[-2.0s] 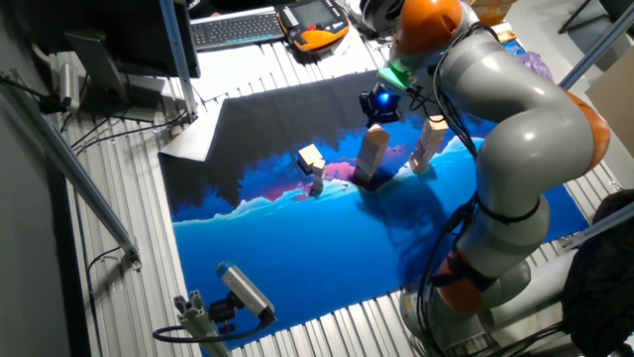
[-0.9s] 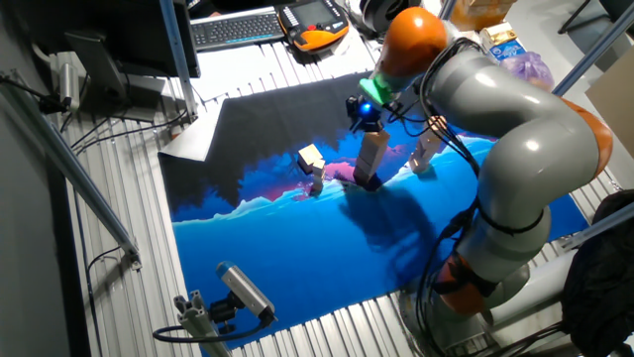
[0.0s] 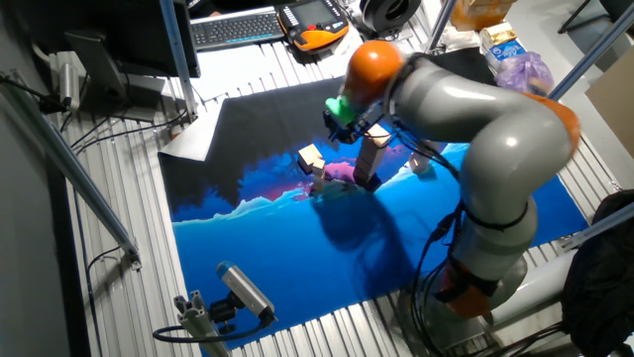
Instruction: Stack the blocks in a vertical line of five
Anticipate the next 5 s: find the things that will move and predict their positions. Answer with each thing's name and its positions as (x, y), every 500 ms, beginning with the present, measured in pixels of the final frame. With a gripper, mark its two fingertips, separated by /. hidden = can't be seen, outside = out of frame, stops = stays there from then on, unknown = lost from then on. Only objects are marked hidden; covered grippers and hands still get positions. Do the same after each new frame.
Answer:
gripper: (332, 136)/(334, 138) (330, 138)/(332, 140) (331, 138)/(333, 140) (331, 139)/(331, 139) (330, 138)/(330, 139) (316, 132)/(323, 139) (308, 133)/(322, 147) (303, 135)/(320, 153) (302, 137)/(319, 155) stops

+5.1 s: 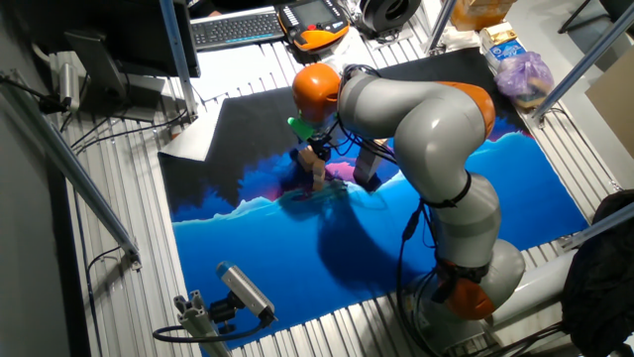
light wooden cube: (310, 159) (309, 158) (307, 158) (306, 152) (310, 143) (318, 133) (329, 122) (335, 117) (334, 118) (336, 117) (342, 113)
gripper: (302, 142)/(319, 159) (302, 144)/(318, 160) (304, 147)/(316, 158) (303, 143)/(316, 154) (307, 133)/(320, 145) (314, 122)/(327, 134) (328, 113)/(342, 126) (329, 111)/(343, 123) (328, 111)/(343, 123) (328, 111)/(343, 123) (336, 107)/(351, 119)

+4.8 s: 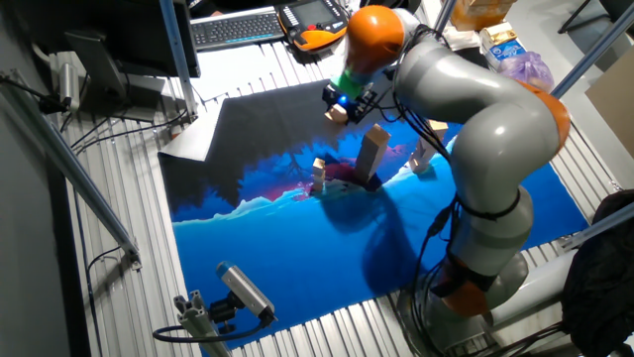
light wooden cube: (337, 117) (351, 107) (360, 109) (371, 112) (375, 113) (377, 114) (379, 115) (379, 119) (379, 124) stops
gripper: (331, 110)/(346, 122) (345, 101)/(361, 113) (358, 102)/(375, 113) (367, 104)/(384, 115) (364, 103)/(381, 113) (364, 102)/(380, 113) (372, 107)/(389, 118) (372, 113)/(388, 124) stops

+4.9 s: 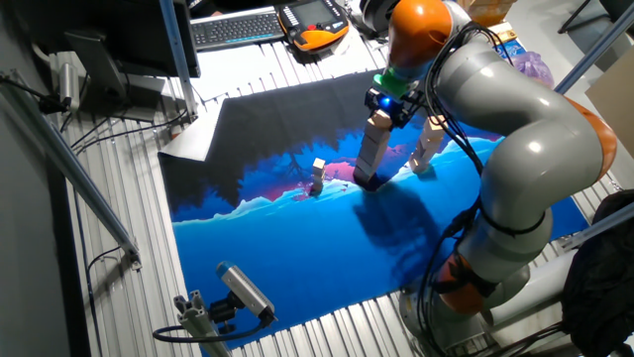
gripper: (372, 117)/(389, 128) (372, 117)/(388, 128) (370, 115)/(388, 128) (370, 111)/(389, 123) (373, 106)/(392, 117) (384, 104)/(394, 109) (393, 104)/(393, 105) (391, 106)/(391, 106) (388, 112)/(388, 112) stops

